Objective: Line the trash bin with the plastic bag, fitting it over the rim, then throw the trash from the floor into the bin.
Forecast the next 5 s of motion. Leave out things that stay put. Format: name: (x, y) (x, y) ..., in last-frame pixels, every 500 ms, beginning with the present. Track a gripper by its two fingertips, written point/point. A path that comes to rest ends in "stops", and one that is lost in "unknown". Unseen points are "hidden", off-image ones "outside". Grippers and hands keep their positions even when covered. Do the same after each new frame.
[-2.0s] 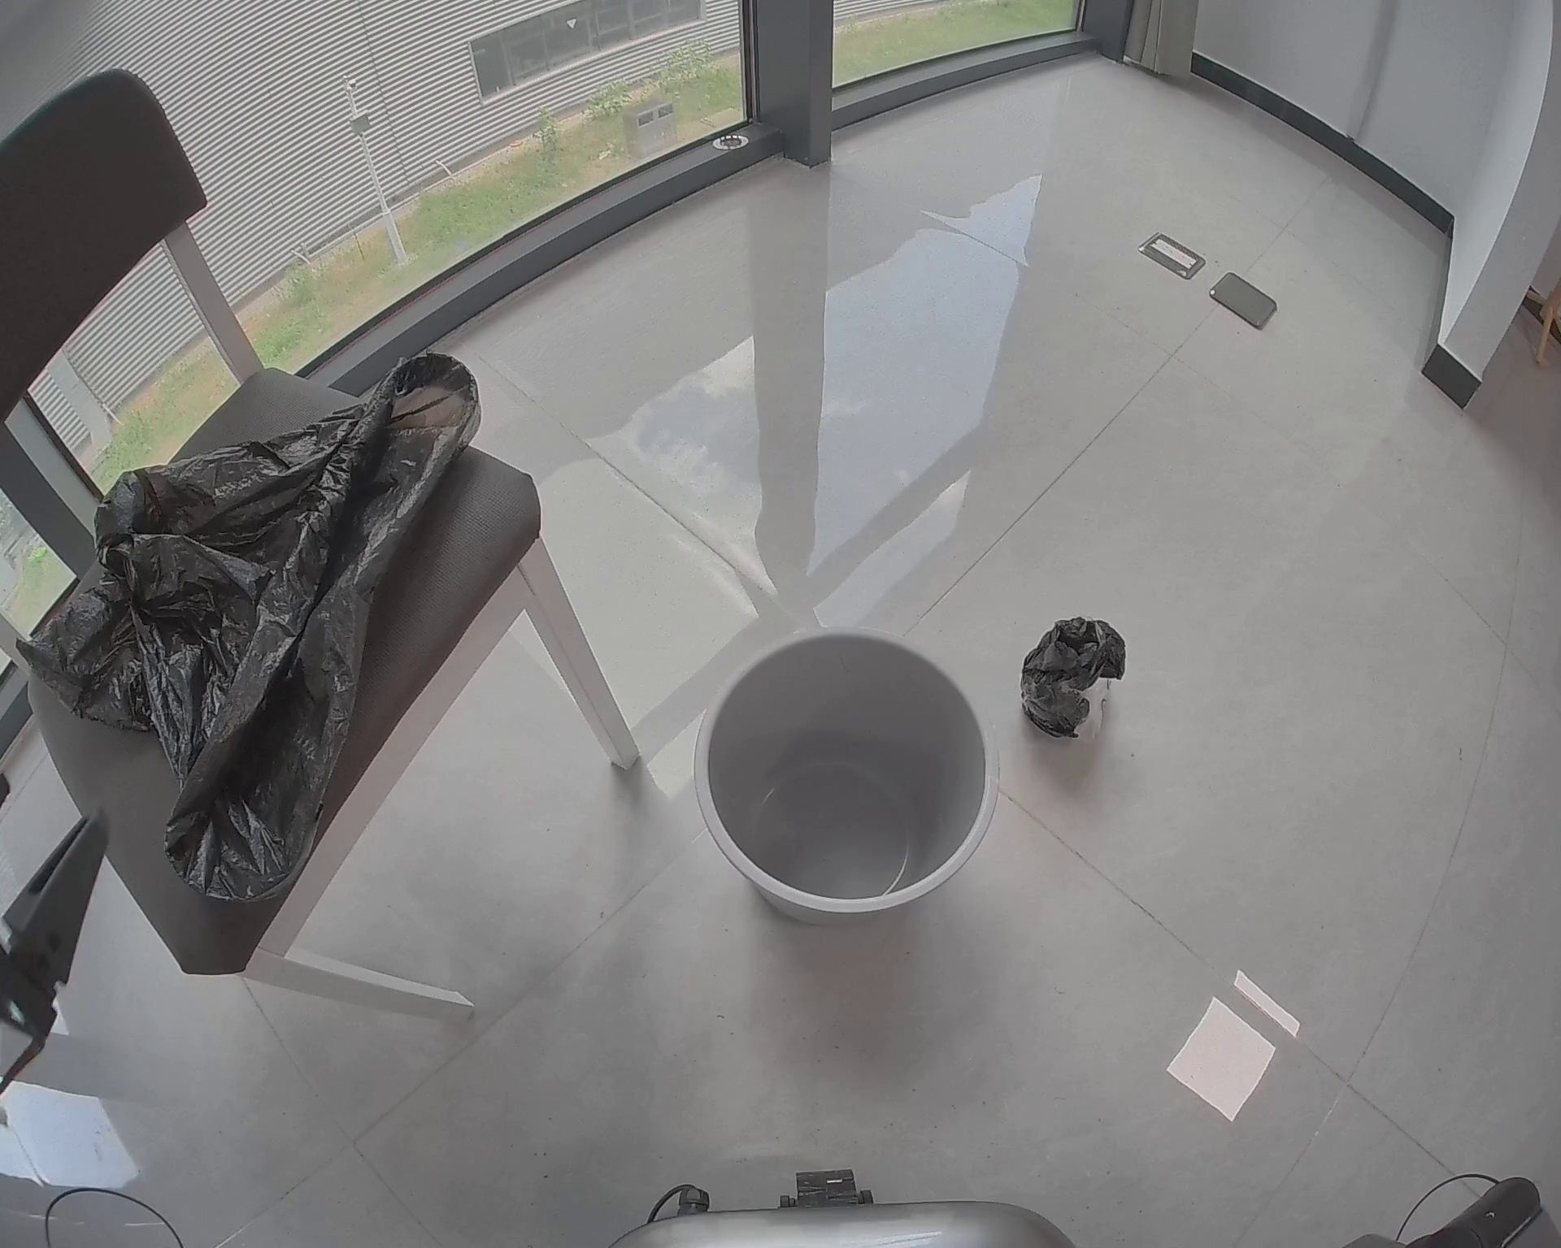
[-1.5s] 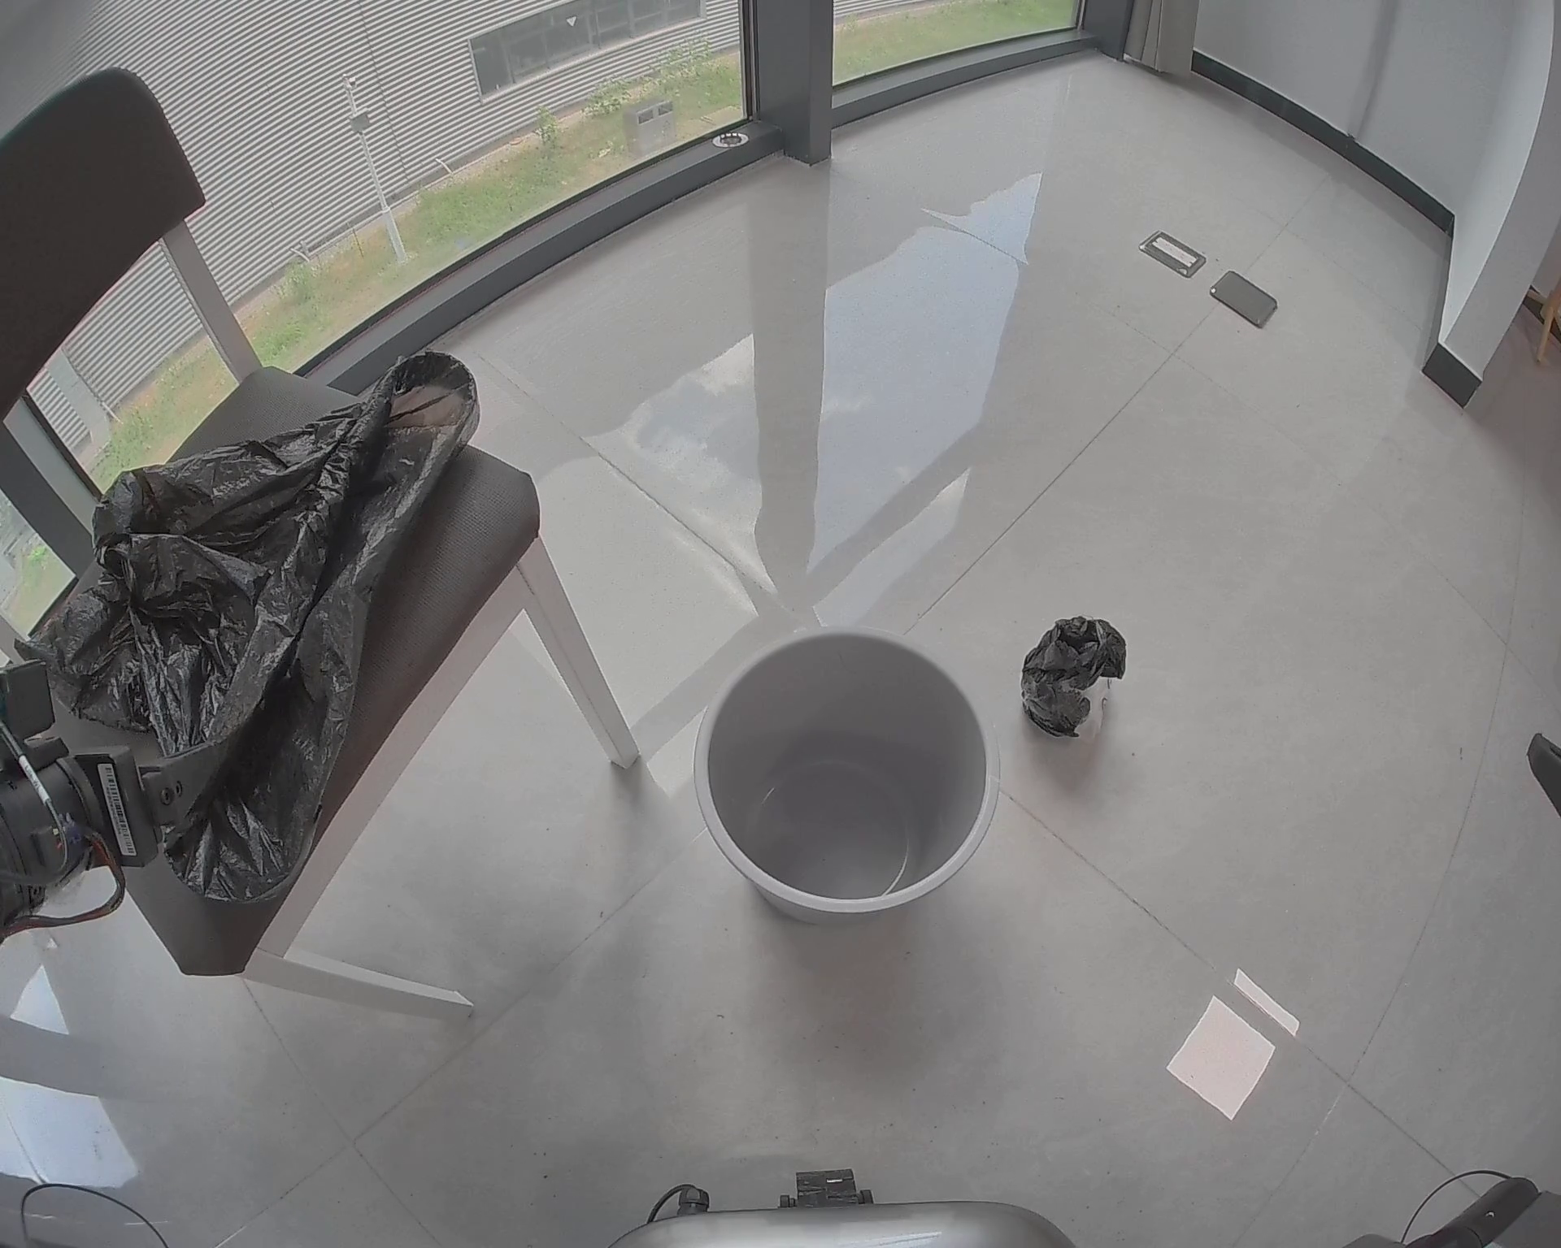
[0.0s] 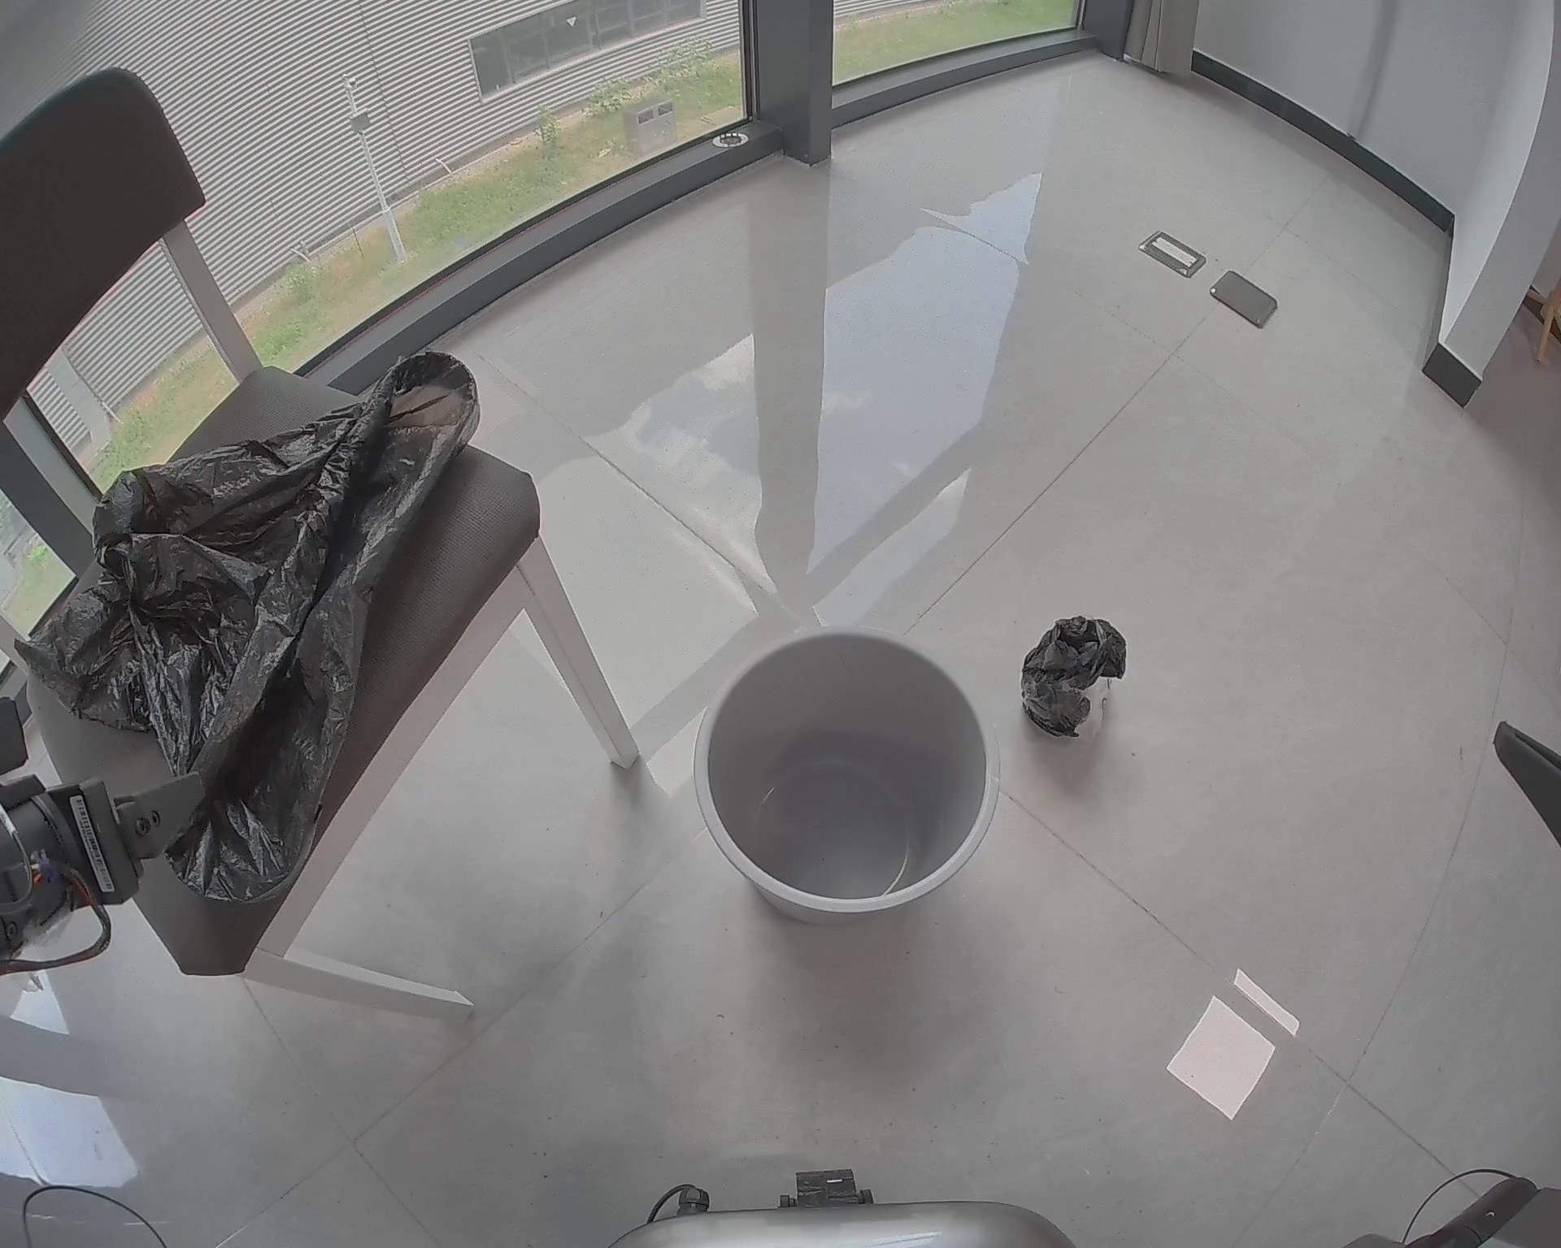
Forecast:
black plastic bag: (254, 609) (254, 609) (255, 608) (267, 596) (312, 563) (357, 531) (358, 554) (349, 592) (335, 630) (305, 670) (274, 711)
robot's left gripper: (90, 813)/(194, 800) (126, 842)/(235, 836) (150, 833)/(251, 824) (191, 798)/(196, 798) (222, 494)/(227, 495) (340, 181)/(345, 179) (291, 133)/(288, 132) (30, 151)/(10, 159) outside stops
robot's right gripper: (1506, 720)/outside (1506, 722)/outside (1501, 728)/outside (1498, 732)/outside (1483, 590)/(1532, 548) (1318, 530)/(1376, 474) (1210, 528)/(1276, 491) (1092, 415)/(1160, 440) (858, 500)/(955, 514) (701, 775)/(817, 722) (688, 787)/(792, 728)

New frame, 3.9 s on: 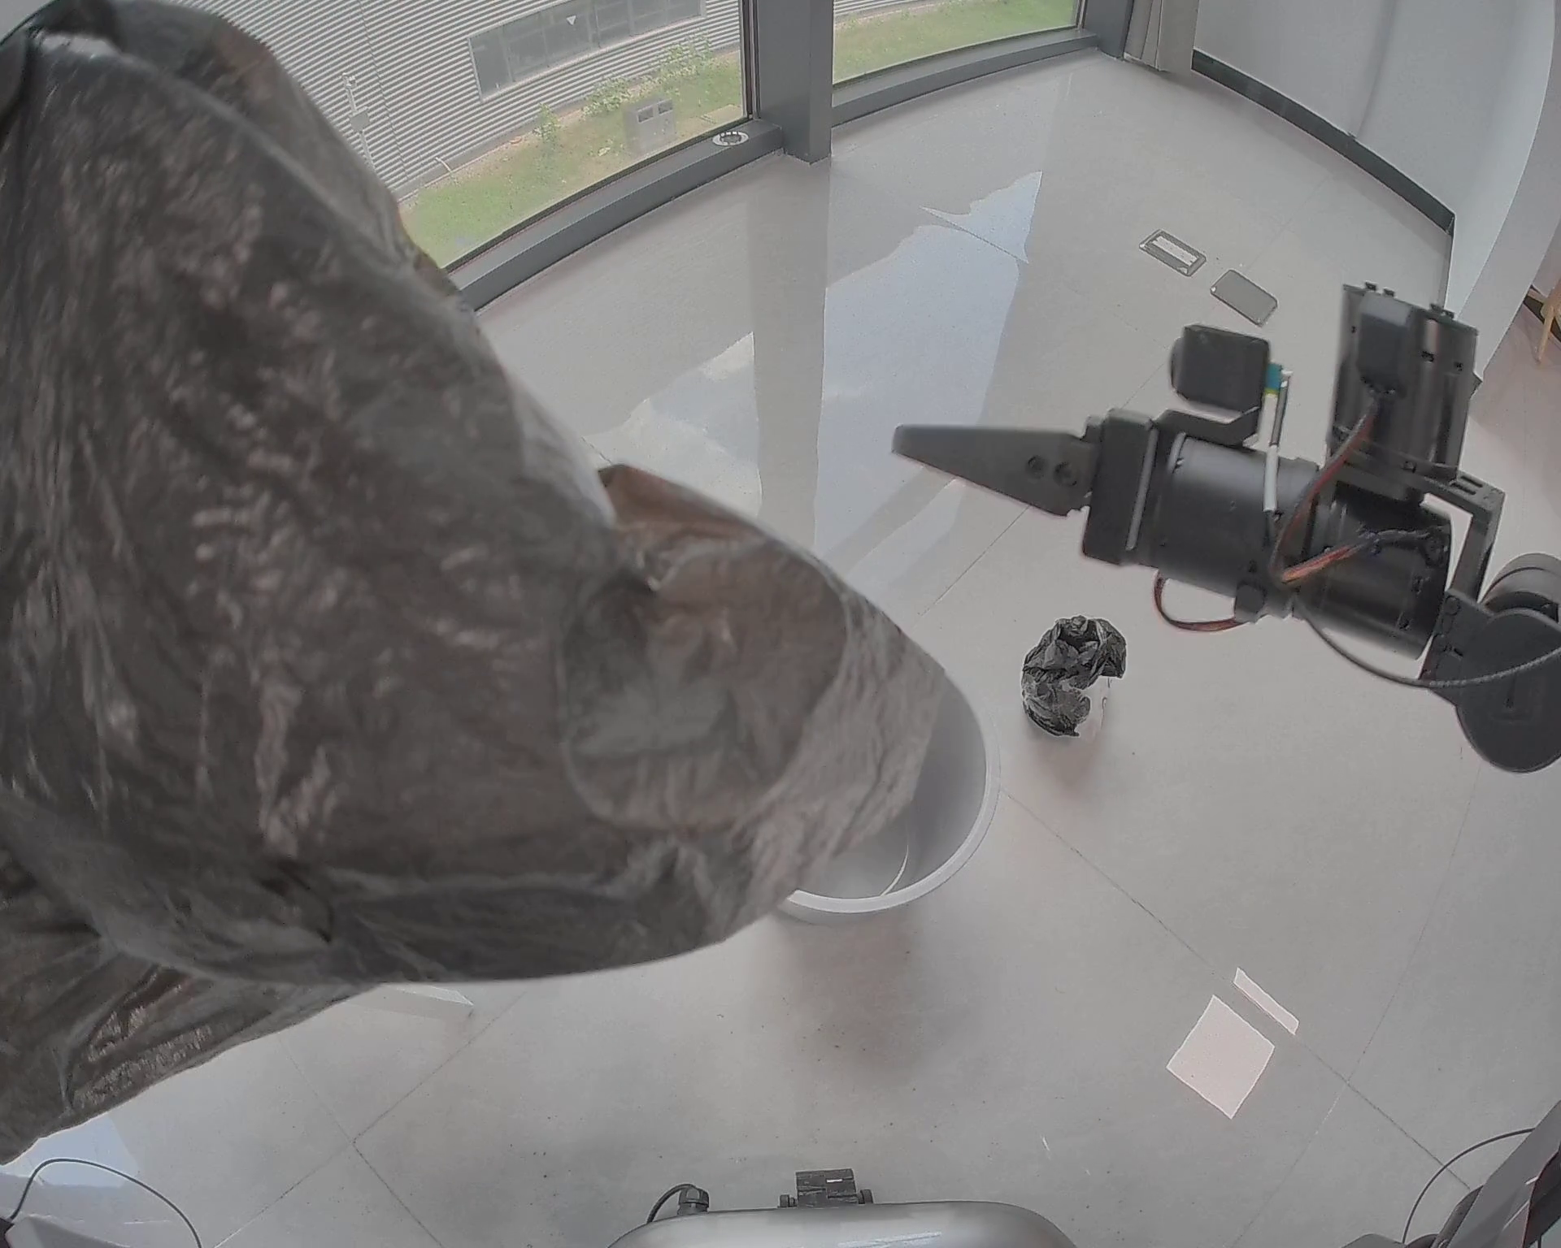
black plastic bag: (342, 622) (311, 662) (281, 703) (232, 756) (215, 787) (212, 807) (251, 780) (423, 715) (660, 648) (898, 580) (919, 618)
robot's left gripper: outside outside outside outside outside outside outside (234, 1)/(217, 2) (665, 271)/(666, 274) (665, 262)/(671, 263) (695, 375)/(702, 376)
robot's right gripper: (911, 433)/(1001, 459) (721, 751)/(836, 707) (695, 732)/(799, 683) (601, 990)/(709, 880) (468, 933)/(599, 825) (478, 1128)/(585, 998) (580, 1064)/(584, 1057) (962, 786)/(966, 781) (1154, 713)/(1157, 709) (1196, 675)/(1199, 671) (1179, 653)/(1183, 650)

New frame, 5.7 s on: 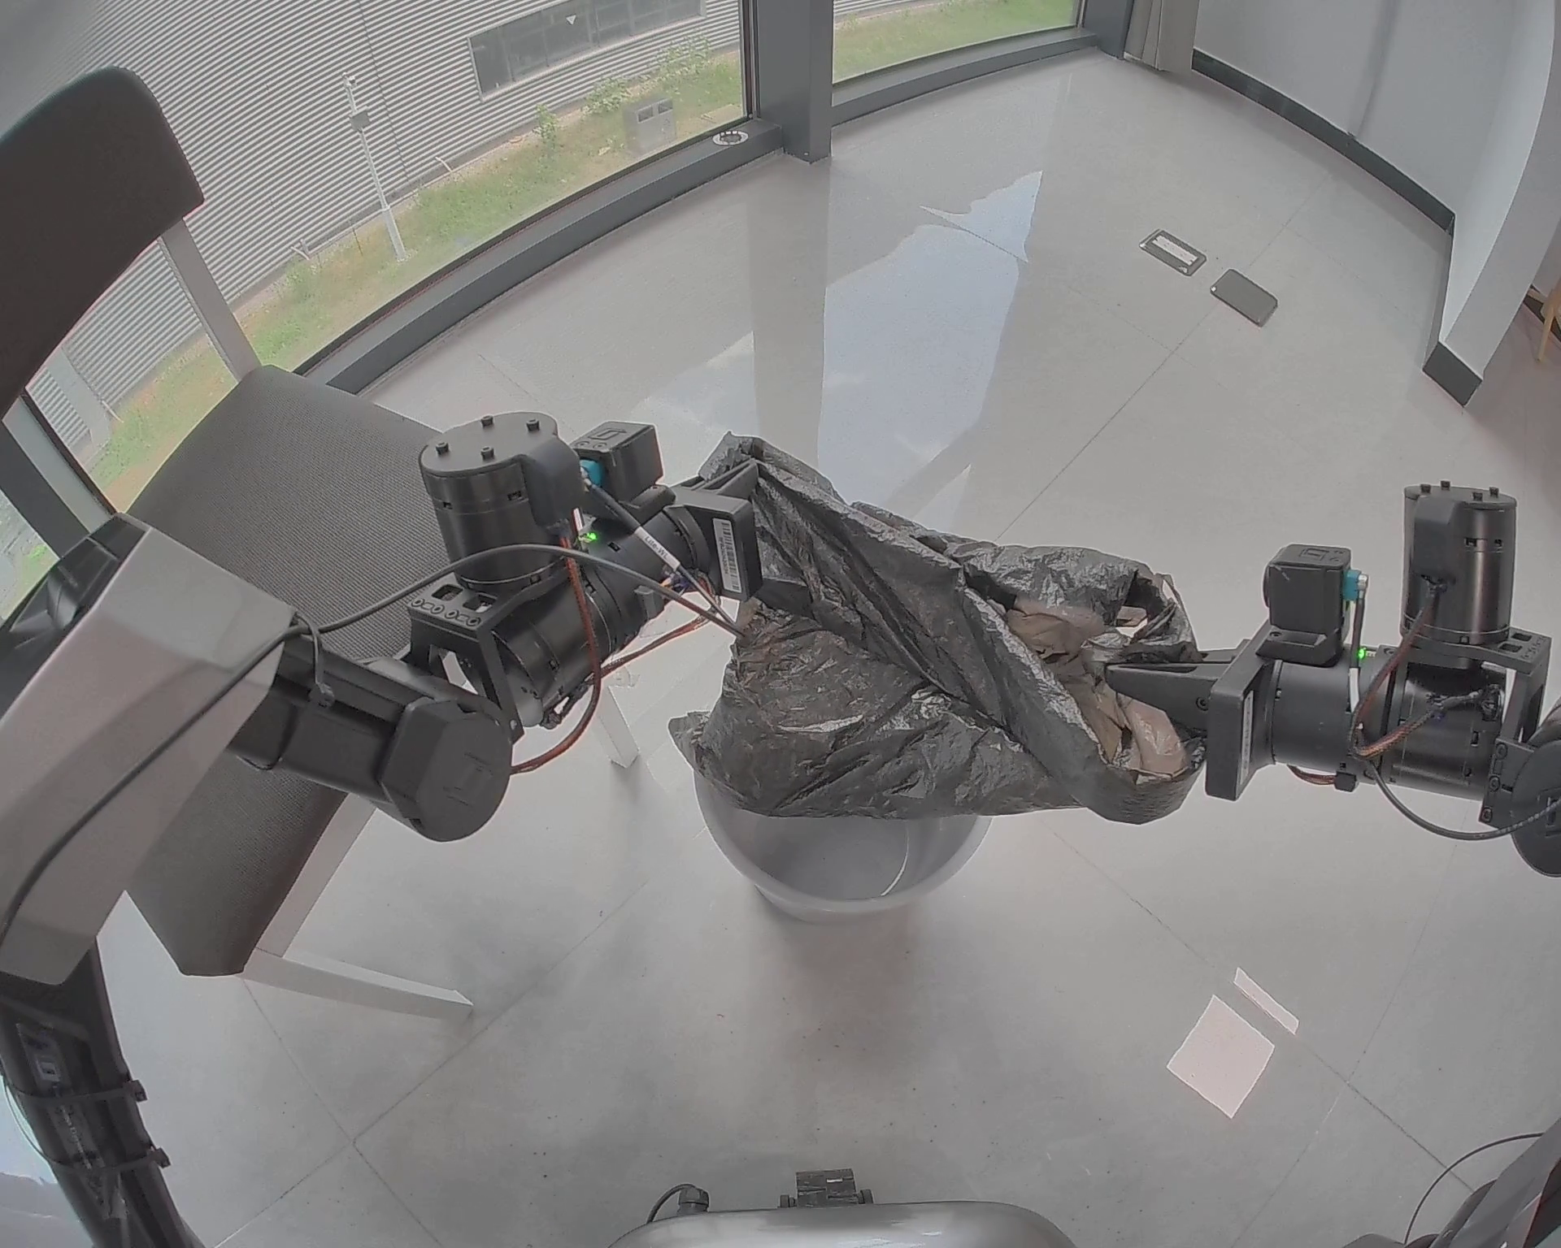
black plastic bag: (922, 670) (893, 700) (924, 698) (959, 701) (933, 707) (901, 701) (868, 706) (858, 710) (855, 715) (844, 718) (828, 721)
robot's left gripper: (750, 464)/(756, 465) (764, 500)/(770, 501) (837, 463)/(843, 464) (870, 505)/(876, 505) (781, 530)/(786, 530) (716, 578)/(721, 579) (676, 610)/(681, 611) (663, 600)/(668, 601) (673, 595)/(678, 596) (668, 596)/(673, 597) (602, 620)/(696, 631)
robot's right gripper: (1119, 664)/(1123, 661) (1061, 704)/(1065, 701) (1100, 709)/(1104, 706) (1134, 702)/(1138, 699) (1095, 705)/(1099, 702) (1081, 661)/(1085, 659) (1051, 645)/(1055, 643) (1015, 651)/(1019, 649) (1021, 674)/(1088, 634) (950, 680)/(1030, 621) (881, 750)/(959, 673)

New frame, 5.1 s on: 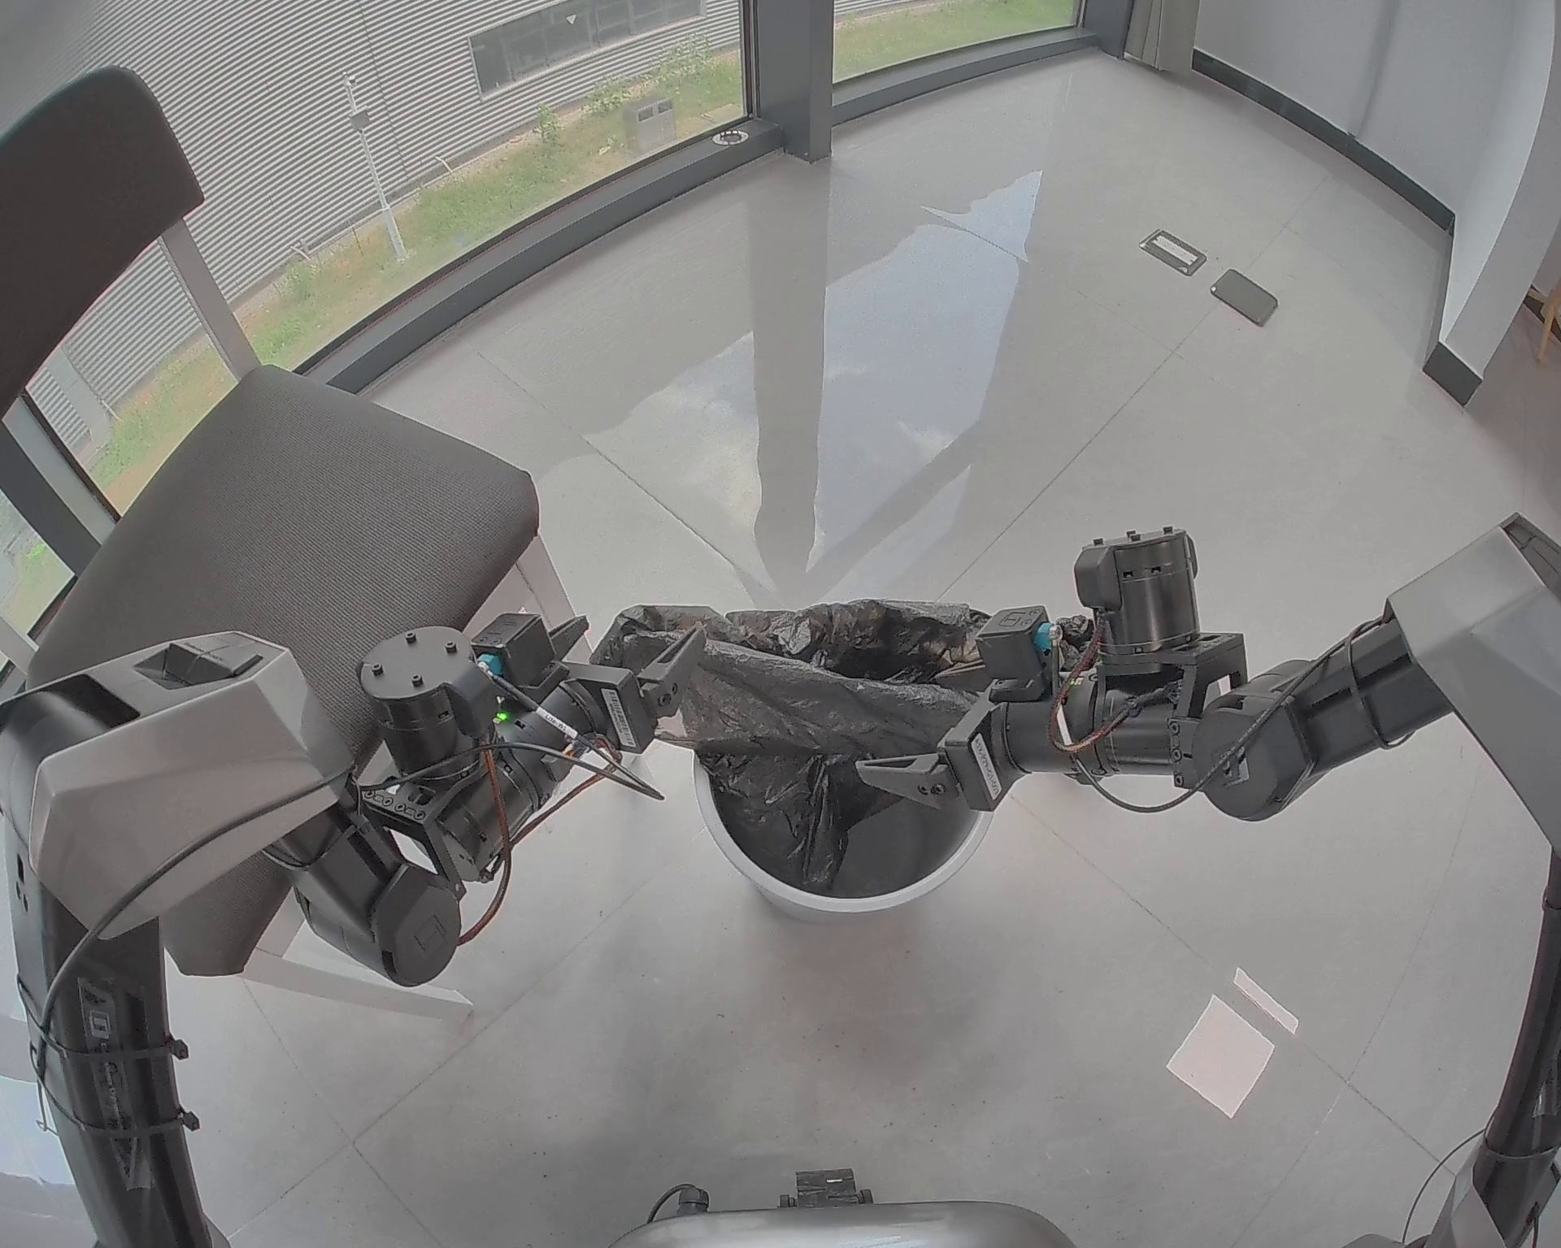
black plastic bag: (824, 721) (824, 721) (824, 724) (824, 726) (823, 731) (825, 739) (828, 747) (826, 751) (823, 754) stops
robot's left gripper: (591, 619)/(705, 631) (577, 600)/(694, 611) (568, 578)/(687, 589) (566, 571)/(686, 581) (561, 574)/(679, 583) (559, 578)/(677, 586) (558, 581)/(676, 589) (551, 584)/(668, 593) (546, 588)/(663, 596) (531, 584)/(648, 592) (526, 586)/(643, 594)
robot's right gripper: (878, 753)/(956, 675) (871, 745)/(946, 668) (901, 749)/(905, 744) (835, 827)/(838, 822) (788, 869)/(790, 864) (771, 880)/(835, 789) (762, 833)/(838, 739) (784, 811)/(814, 774) (742, 831)/(745, 827) (697, 849)/(700, 845) (675, 850)/(694, 826)

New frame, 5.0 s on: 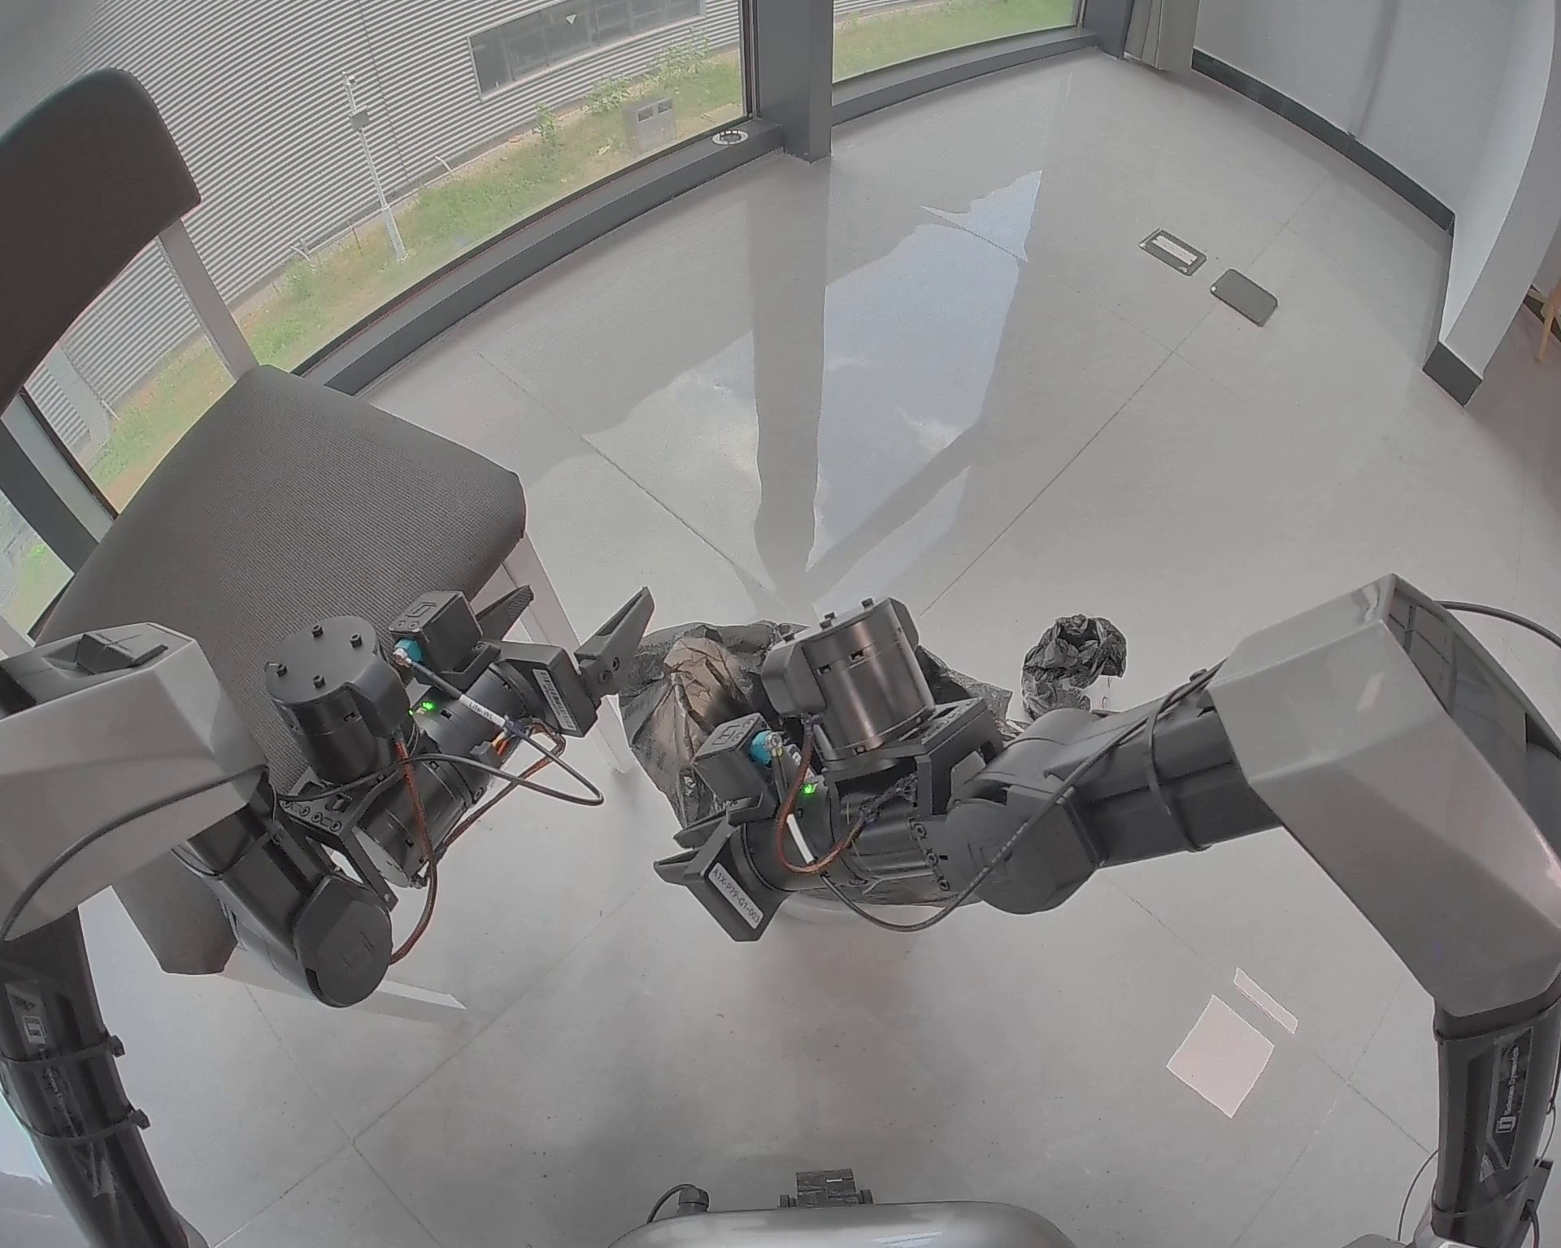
black plastic bag: (815, 758) (816, 759) (816, 760) (810, 765) (796, 777) (795, 783) (809, 785) (822, 787) (826, 791) (831, 780) (838, 767)
robot's left gripper: (526, 586)/(643, 594) (527, 586)/(645, 593) (529, 585)/(646, 593) (527, 585)/(644, 593) (523, 588)/(639, 593) (514, 588)/(630, 593) (509, 593)/(623, 596) (509, 592)/(624, 594) (505, 596)/(619, 598) (505, 603)/(619, 606) (502, 612)/(615, 615)
robot's right gripper: (675, 850)/(694, 826) (698, 887)/(770, 787) (733, 864)/(760, 824) (744, 846)/(747, 842) (679, 854)/(683, 851) (679, 877)/(727, 823) (758, 775)/(837, 684) (851, 765)/(918, 672) (893, 728)/(901, 718) (914, 681)/(917, 677) (975, 599)/(978, 596)

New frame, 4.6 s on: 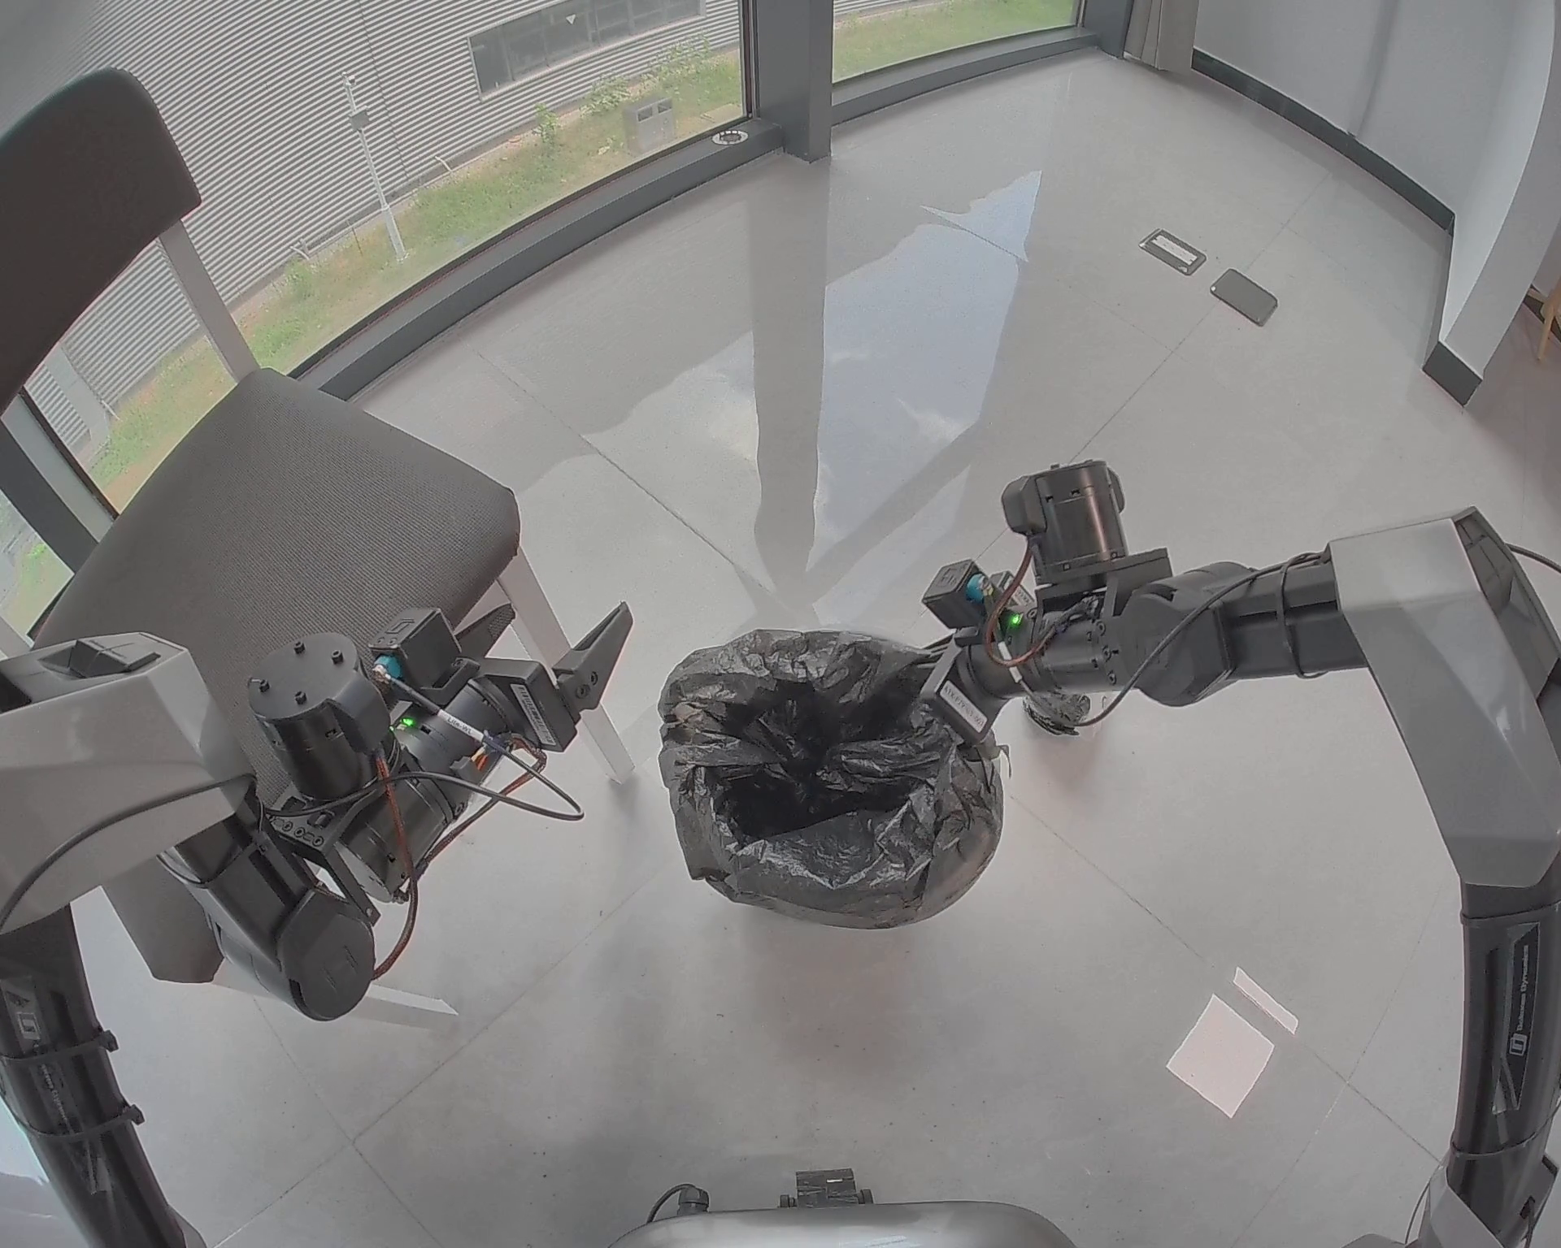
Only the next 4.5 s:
black plastic bag: (832, 778) (840, 764) (846, 754) (844, 756) (842, 756) (842, 756) (842, 756) (842, 756) (838, 758) (846, 748)
robot's left gripper: (505, 605)/(618, 609) (502, 613)/(616, 617) (499, 617)/(611, 620) (497, 624)/(608, 626) (500, 624)/(612, 626) (501, 623)/(615, 629) (543, 618)/(661, 653) (503, 641)/(618, 671) (504, 630)/(620, 659) (513, 637)/(630, 666)
robot's right gripper: (928, 656)/(931, 652) (982, 594)/(985, 591) (993, 598)/(996, 594) (996, 612)/(1011, 593) (977, 570)/(1051, 504) (1005, 505)/(1084, 443) (982, 600)/(1055, 533) (917, 639)/(986, 565) (948, 630)/(952, 626) (985, 580)/(988, 576)

